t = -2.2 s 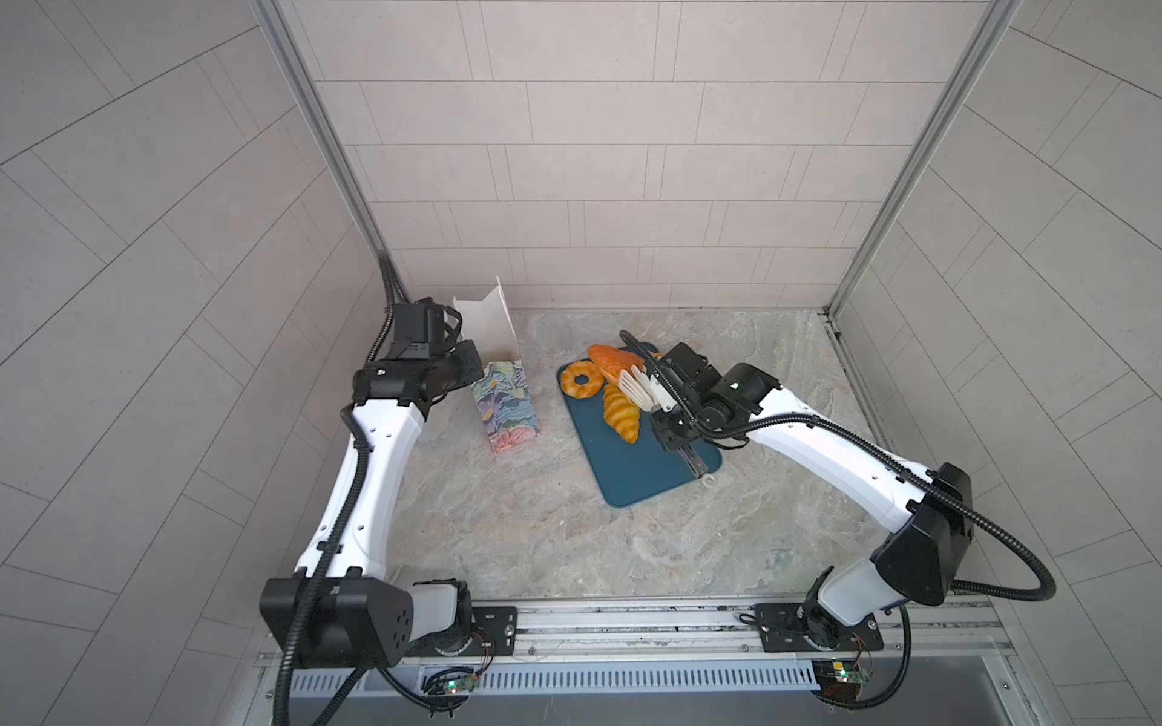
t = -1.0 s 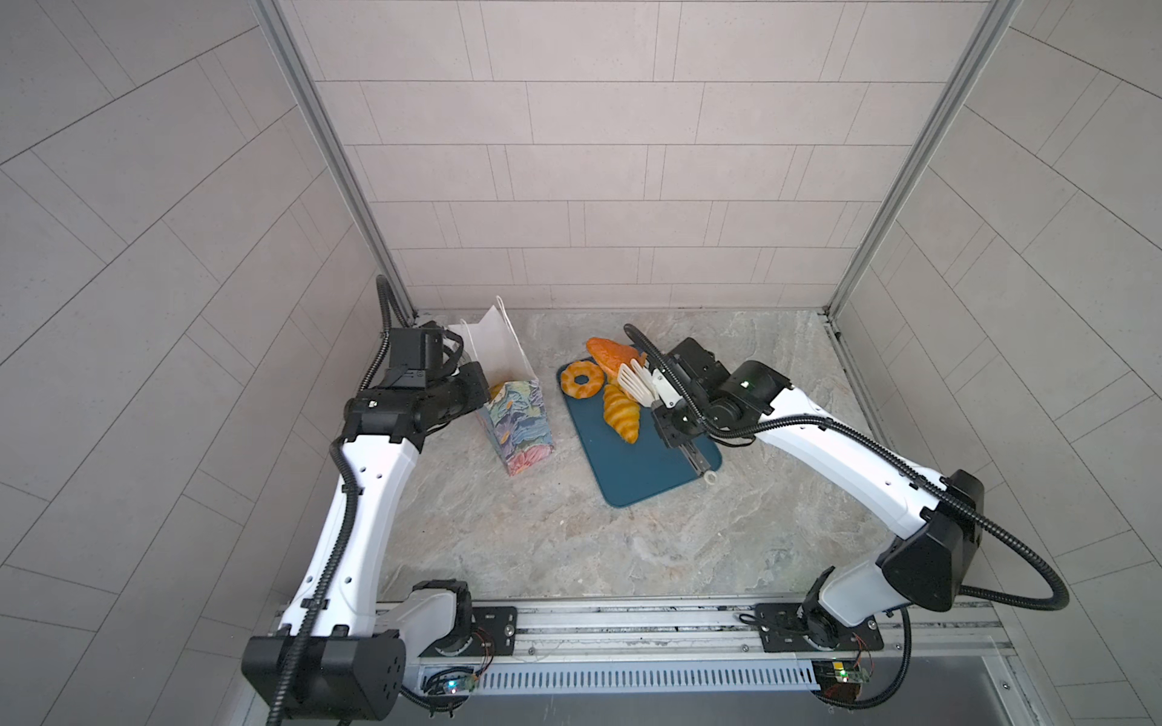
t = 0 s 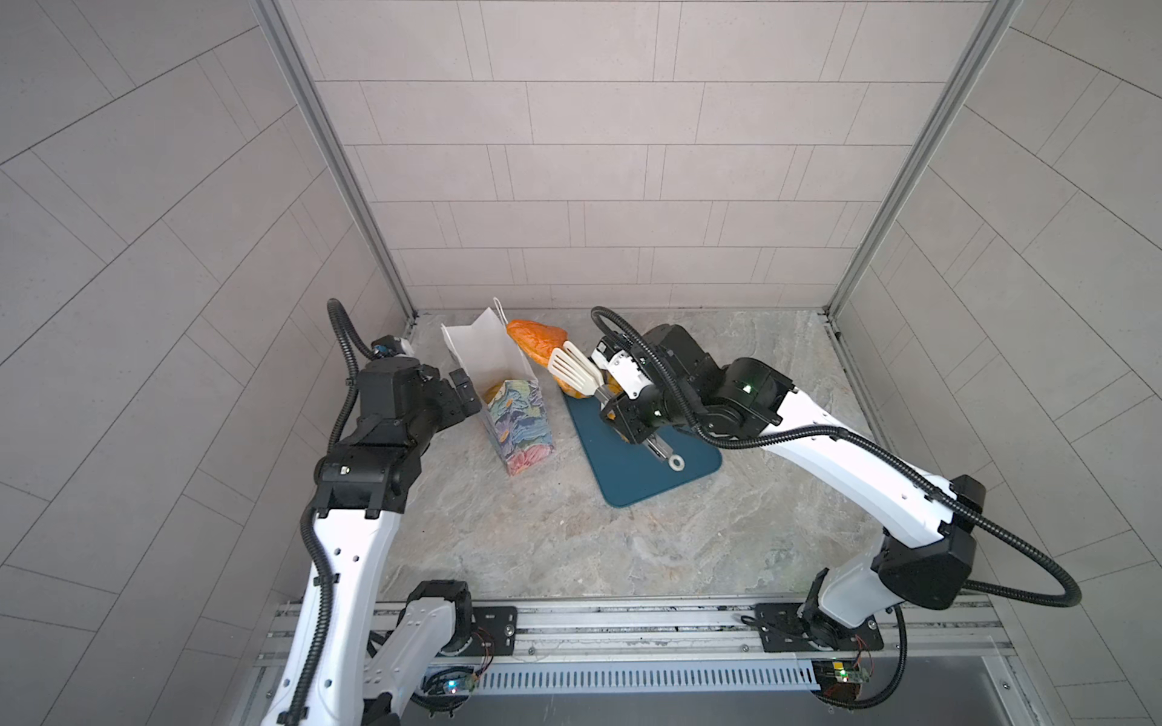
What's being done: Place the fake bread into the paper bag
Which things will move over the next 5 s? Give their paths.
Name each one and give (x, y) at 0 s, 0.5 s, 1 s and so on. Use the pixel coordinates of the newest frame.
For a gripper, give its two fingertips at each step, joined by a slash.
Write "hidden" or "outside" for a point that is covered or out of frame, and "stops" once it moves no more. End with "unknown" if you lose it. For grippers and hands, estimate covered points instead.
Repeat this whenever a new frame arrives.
orange bread loaf: (543, 343) (491, 351) (471, 332) (476, 330) (479, 338) (489, 376) (500, 386) stops
white-tipped tongs: (614, 405) (572, 402) (548, 384) (548, 381) (547, 383) (552, 381) (575, 381) (608, 395) (641, 414) (649, 431) (645, 439)
right gripper: (601, 399)/(614, 385) (561, 398)/(574, 384) (539, 381)/(550, 366) (539, 378)/(550, 363) (536, 379)/(547, 366) (537, 384)/(555, 361) (556, 383)/(574, 360) (589, 396)/(607, 373) (625, 414)/(641, 393) (632, 430)/(651, 410) (627, 436)/(649, 418)

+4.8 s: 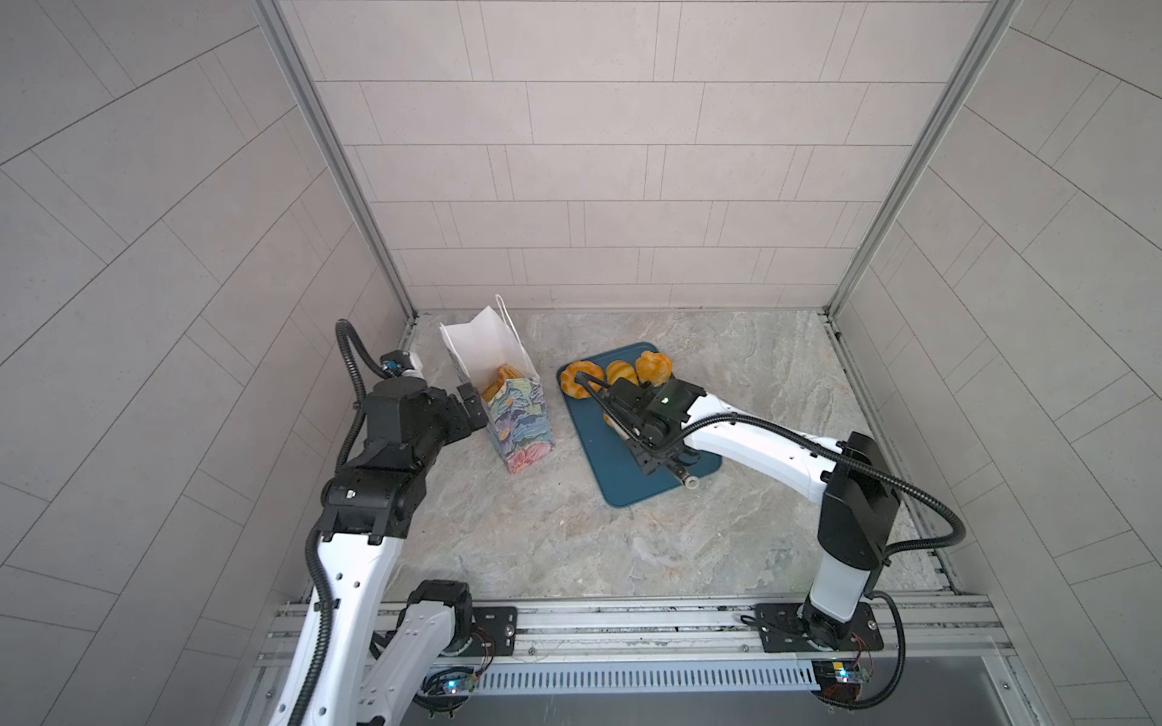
yellow croissant: (621, 412) hidden hidden (617, 407) (617, 405) (619, 397) (604, 386) (584, 369) (551, 336) (498, 319) (479, 328)
white-tipped tongs: (646, 439) (641, 439) (640, 440) (640, 440) (646, 446) (657, 446) (648, 439) (637, 430) (614, 411) (569, 393) (549, 390)
right gripper: (628, 436)/(650, 417) (625, 436)/(646, 419) (623, 437)/(646, 422) (624, 436)/(646, 423) (632, 441)/(650, 430) (643, 439)/(659, 428) (636, 431)/(651, 421) (626, 422)/(641, 411) (605, 403)/(618, 391) (560, 387)/(572, 374) (540, 385)/(552, 372)

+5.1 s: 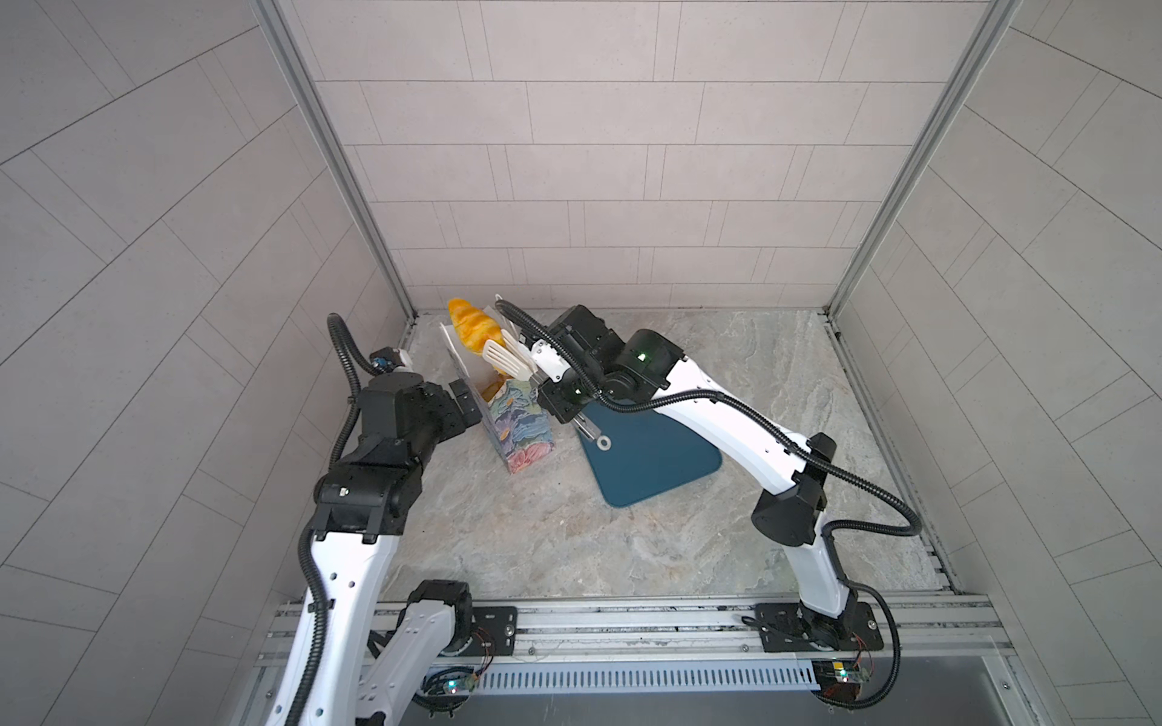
yellow croissant: (477, 330) (481, 339) (490, 354) (495, 377) (496, 390) stops
ring-shaped bread: hidden hidden hidden hidden hidden (581, 379) (581, 379) (581, 379) (581, 379) (584, 387) (589, 403)
white-tipped tongs: (546, 390) (546, 385) (546, 382) (549, 377) (573, 373) (612, 370) (634, 376) (625, 381) (617, 387) (622, 400) (633, 424)
right gripper: (537, 385)/(550, 372) (536, 381)/(548, 368) (534, 384)/(550, 365) (536, 382)/(553, 358) (559, 377)/(576, 352) (594, 372)/(610, 348) (617, 376)/(634, 354) (609, 381)/(626, 361) (601, 387)/(619, 367) (603, 395)/(620, 380) (611, 416)/(625, 403)

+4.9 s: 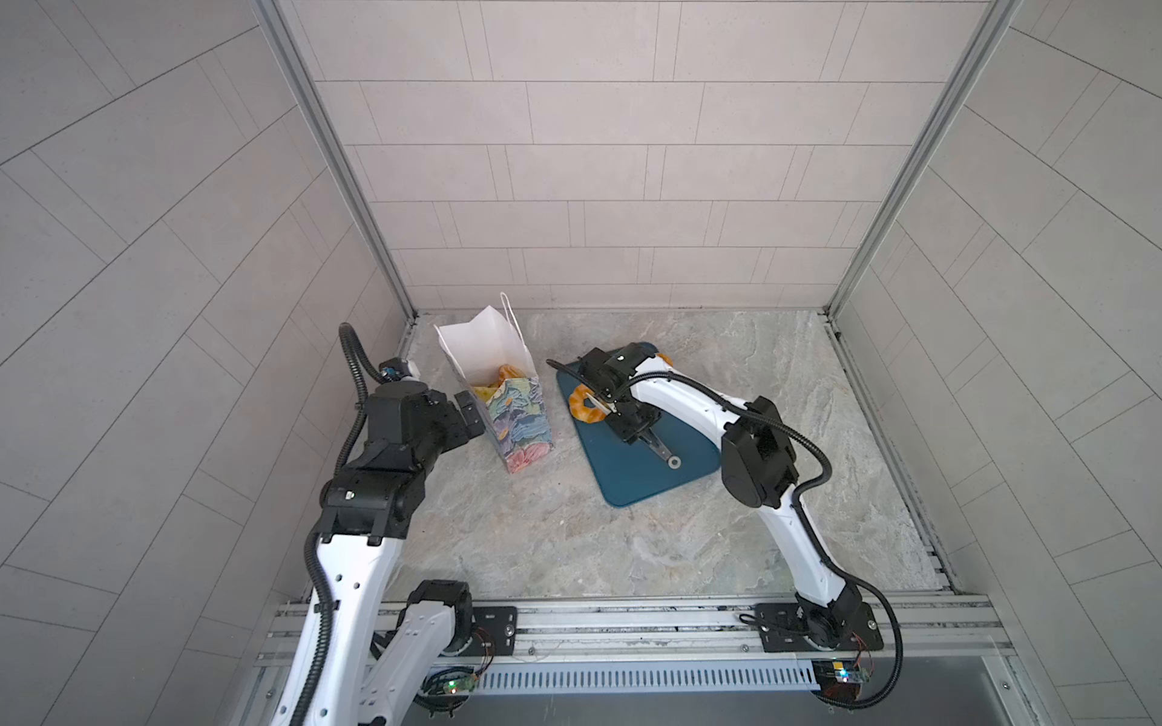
ring-shaped bread: (588, 403) (592, 405) (591, 405) (589, 404) (589, 402) (591, 399) (593, 393) (592, 378) (578, 361) (556, 346) (518, 330)
white-tipped tongs: (632, 427) (635, 416) (628, 407) (624, 407) (623, 413) (627, 413) (632, 410) (635, 399) (626, 387) (610, 377) (578, 365)
right gripper: (610, 416)/(623, 405) (617, 416)/(632, 396) (610, 408)/(625, 388) (605, 405)/(621, 387) (604, 405)/(620, 389) (608, 403)/(622, 389) (612, 399)/(625, 386) (616, 388)/(628, 376) (611, 378)/(624, 365) (597, 369)/(610, 357) (568, 359)/(581, 346)

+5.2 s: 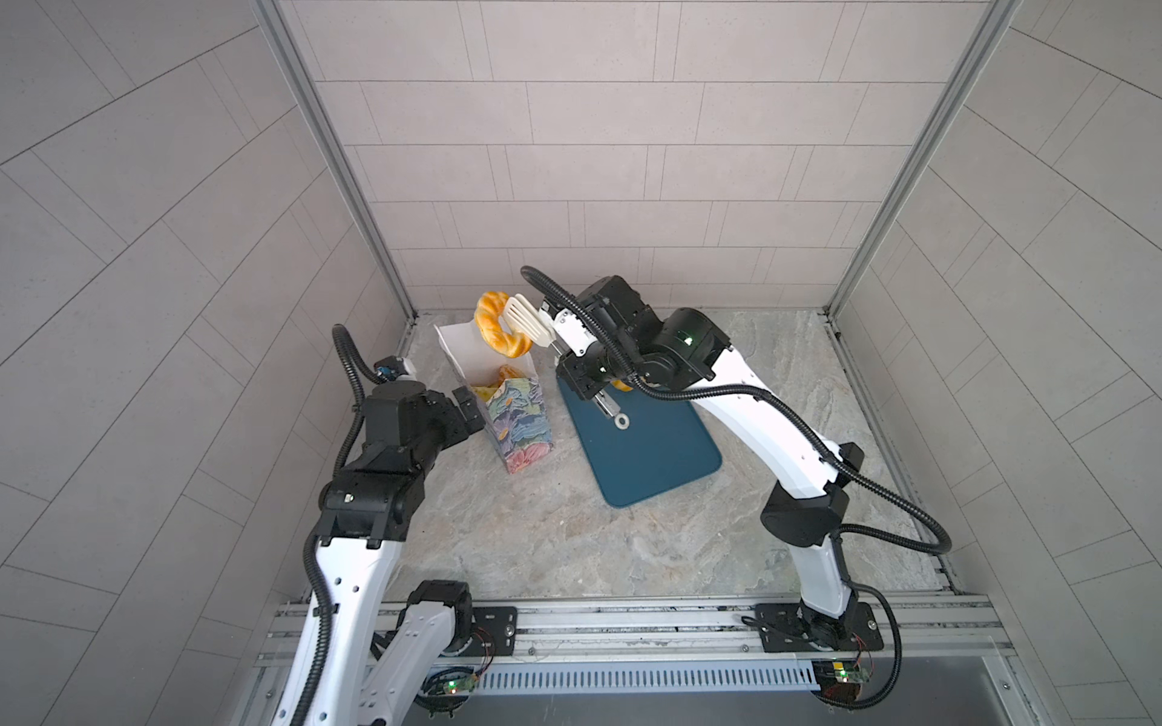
ring-shaped bread: (503, 323) (488, 339) (493, 348) (497, 358) stops
white-tipped tongs: (565, 359) (546, 372) (546, 375) (546, 378) (554, 376) (575, 366) (611, 361) (645, 371) (652, 383) (646, 392) (643, 398)
right gripper: (556, 354)/(568, 341) (536, 367)/(548, 354) (535, 370)/(548, 357) (534, 374)/(547, 361) (540, 374)/(554, 358) (559, 368)/(575, 345) (595, 364)/(611, 339) (628, 371)/(645, 349) (634, 382)/(651, 362) (627, 388)/(646, 372) (624, 395)/(642, 378)

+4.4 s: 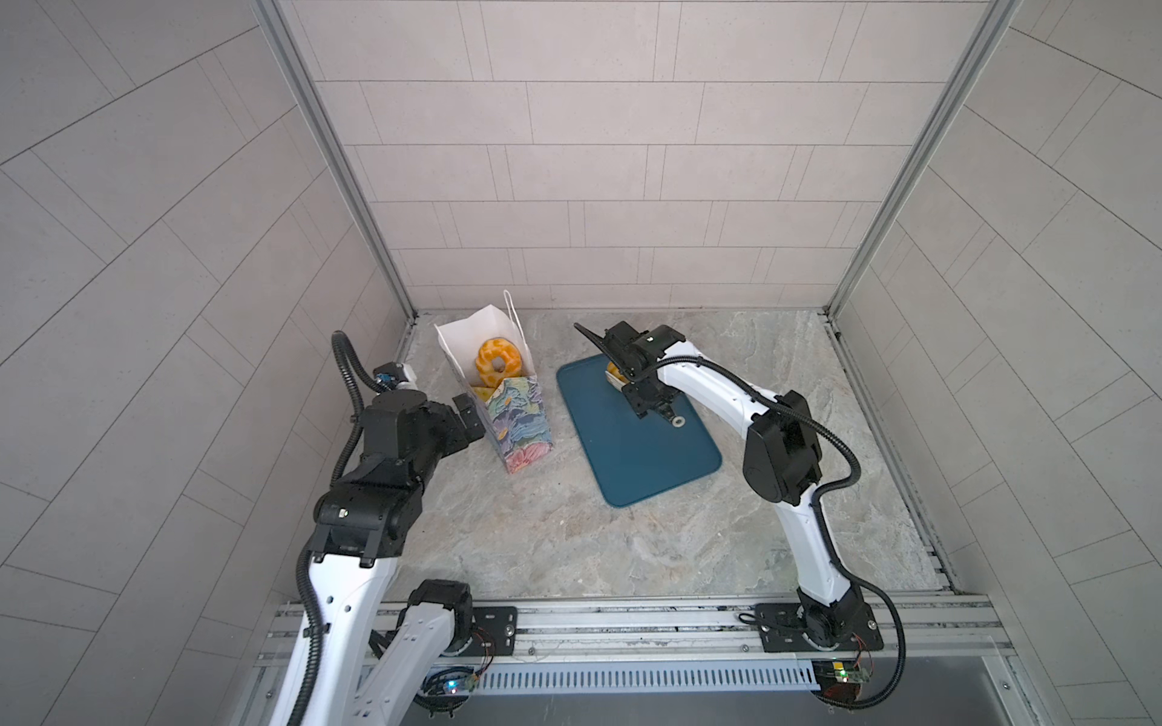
small striped bun: (621, 374) (617, 378) (614, 382) (610, 387) hidden hidden hidden hidden hidden hidden (617, 397)
white-tipped tongs: (646, 390) (643, 397) (640, 404) (637, 410) (631, 406) (625, 402) (619, 397) (619, 398) (619, 399) (630, 409) (641, 419)
right gripper: (628, 387)/(646, 370) (625, 394)/(643, 377) (621, 401)/(639, 384) (617, 408)/(635, 390) (612, 402)/(632, 387) (606, 396)/(628, 383) (601, 390)/(625, 379) (601, 391)/(625, 380) (601, 392)/(625, 381) (612, 403)/(632, 390) (623, 414)/(641, 399)

